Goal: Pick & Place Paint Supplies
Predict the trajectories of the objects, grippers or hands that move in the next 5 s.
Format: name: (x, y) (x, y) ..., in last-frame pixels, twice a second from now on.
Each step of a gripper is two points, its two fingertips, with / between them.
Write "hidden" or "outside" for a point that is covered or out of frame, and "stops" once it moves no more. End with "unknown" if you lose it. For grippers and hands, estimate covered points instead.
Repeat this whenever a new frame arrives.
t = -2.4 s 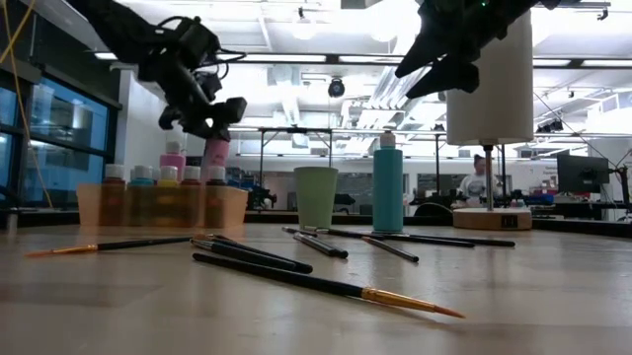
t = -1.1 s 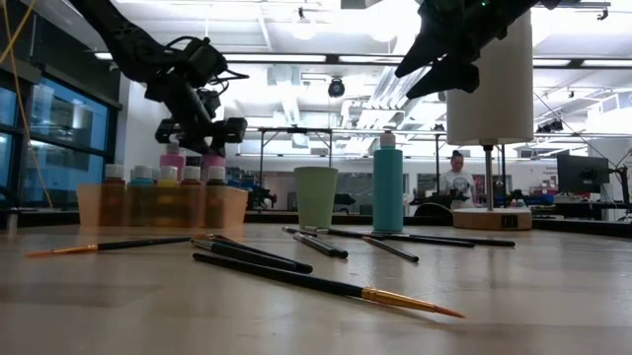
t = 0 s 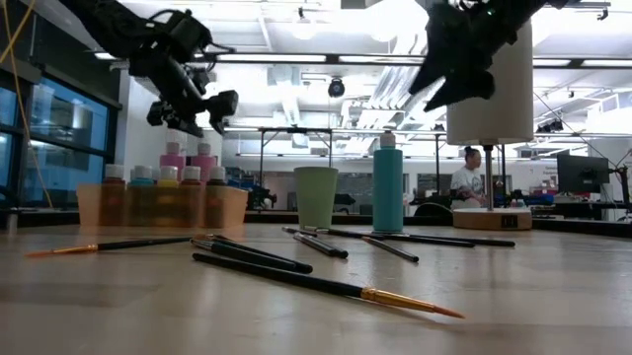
teal paint bottle: (388, 184) (388, 184) (388, 184) (383, 184) (375, 184) (373, 162) (372, 106) (368, 53) (368, 48) stops
robot's left gripper: (204, 135)/(223, 133) (212, 103)/(230, 99) (230, 87)/(246, 80) (236, 87)/(251, 78) (240, 87)/(253, 78) (247, 87)/(258, 75) (283, 44)/(284, 23) (349, 21)/outside (375, 13)/outside (376, 10)/outside (378, 5)/outside
robot's right gripper: (408, 93)/(421, 111) (444, 145)/(461, 156) (414, 176)/(430, 184) (390, 209)/(411, 215) (354, 207)/(375, 213) (349, 197)/(361, 202) (353, 116)/(360, 131) (346, 67)/(351, 85) (345, 59)/(349, 79) stops

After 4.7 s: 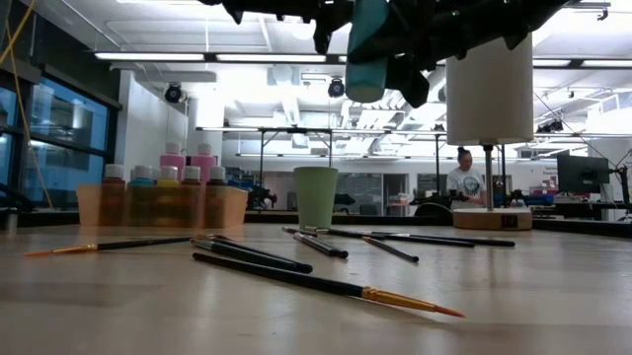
teal paint bottle: (367, 45) (373, 44) (328, 75) (282, 106) (242, 139) (234, 152) (226, 165) (223, 171) (215, 177) stops
robot's left gripper: (377, 7)/outside (377, 7)/outside (362, 34)/(366, 25) (288, 60)/(295, 57) (248, 109)/(257, 108) (230, 132)/(240, 132) (226, 141)/(236, 140) (227, 146)/(237, 146) (226, 146)/(241, 146) (242, 119)/(257, 118) (243, 69)/(257, 66)
robot's right gripper: (346, 59)/(349, 79) (352, 56)/(355, 81) (403, 49)/(404, 81) (415, 55)/(418, 83) (412, 60)/(419, 85) (411, 63)/(419, 87) (411, 63)/(419, 87) (411, 63)/(419, 87) (411, 63)/(419, 87) (413, 59)/(419, 85) (435, 92)/(438, 116)

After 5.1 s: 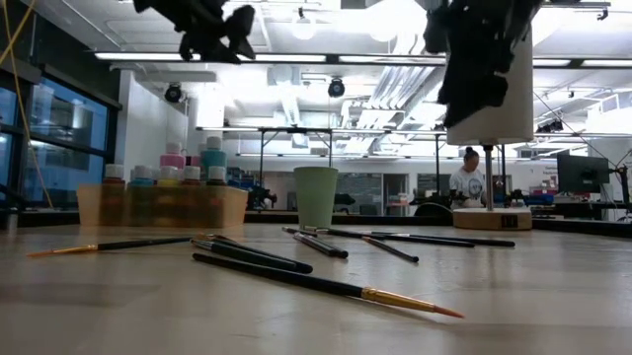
black paintbrush: (446, 239) (446, 239) (446, 239) (449, 239) (448, 223) (407, 158) (348, 101) (330, 107) (316, 139) (312, 186) (311, 192)
black paintbrush: (417, 236) (417, 236) (417, 236) (415, 235) (412, 232) (414, 230) (420, 228) (427, 227) (433, 226) stops
black paintbrush: (415, 240) (415, 240) (415, 240) (415, 240) (401, 240) (385, 241) (390, 242) stops
robot's left gripper: (241, 62)/(255, 57) (239, 66)/(251, 61) (243, 65)/(254, 59) (243, 64)/(255, 58) (243, 64)/(255, 58) (255, 58)/(264, 49) (287, 44)/(289, 26) (291, 40)/(292, 21) stops
robot's right gripper: (438, 106)/(443, 127) (477, 204)/(491, 212) (479, 250)/(487, 249) (488, 254)/(489, 253) (488, 233)/(488, 233) (434, 171)/(435, 171) (344, 86)/(344, 87) (329, 105)/(330, 105) (315, 147)/(315, 147) (315, 150)/(319, 152) (329, 124)/(337, 127)

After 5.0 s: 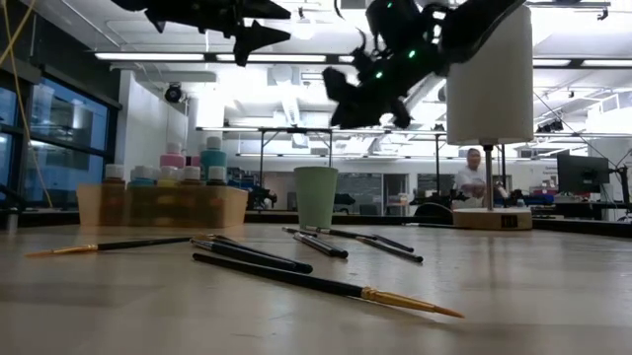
black paintbrush: (434, 226) (434, 226) (434, 226) (434, 226) (434, 226) (432, 226) (429, 226) (426, 227) (420, 227) (418, 208) (350, 118)
robot's right gripper: (329, 124)/(337, 127) (380, 149)/(389, 152) (389, 186)/(400, 186) (401, 214)/(413, 213) (410, 222)/(421, 218) (421, 221)/(432, 218) (420, 233)/(431, 231) (428, 237)/(436, 235) (432, 237)/(433, 237) (421, 211)/(421, 211) (356, 130)/(357, 130)

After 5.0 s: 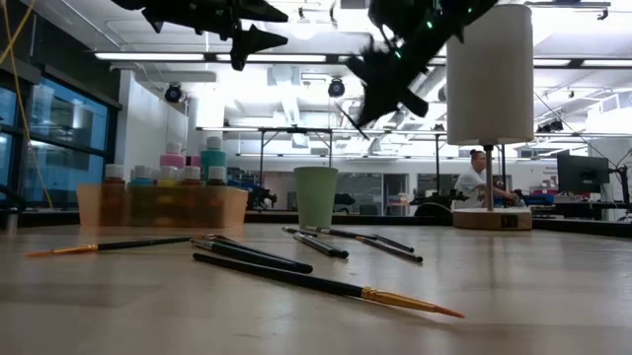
black paintbrush: (350, 118) (319, 131) (316, 152) (317, 175) (317, 193) stops
robot's left gripper: (287, 41)/(287, 20) (287, 40)/(287, 20) (287, 40)/(287, 20) (287, 40)/(287, 20) (286, 37)/(286, 16) (286, 37)/(286, 17) (283, 34)/(283, 12) (276, 14)/outside (269, 18)/outside stops
robot's right gripper: (356, 130)/(357, 130) (319, 136)/(319, 136) (314, 153)/(317, 154) (315, 149)/(323, 152) (352, 135)/(364, 143) (349, 125)/(361, 135) (360, 161)/(385, 174) (362, 201)/(387, 209) (375, 220)/(397, 220) (370, 227)/(392, 227) (374, 245)/(398, 244)

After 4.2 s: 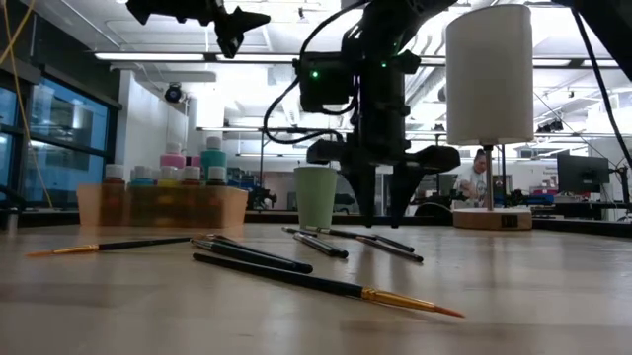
black paintbrush: (392, 242) (400, 242) (408, 242) (416, 242) (390, 199) (363, 156) (346, 155) (328, 154) (319, 169) (321, 190) (321, 190)
robot's right gripper: (373, 227)/(395, 227) (370, 238)/(393, 238) (380, 246)/(398, 245) (391, 247)/(393, 247) (385, 232)/(385, 232) (350, 146)/(350, 146) (323, 105)/(324, 105) (318, 121)/(319, 121) (310, 132)/(318, 134) (335, 120)/(349, 125) (364, 147)/(381, 154)

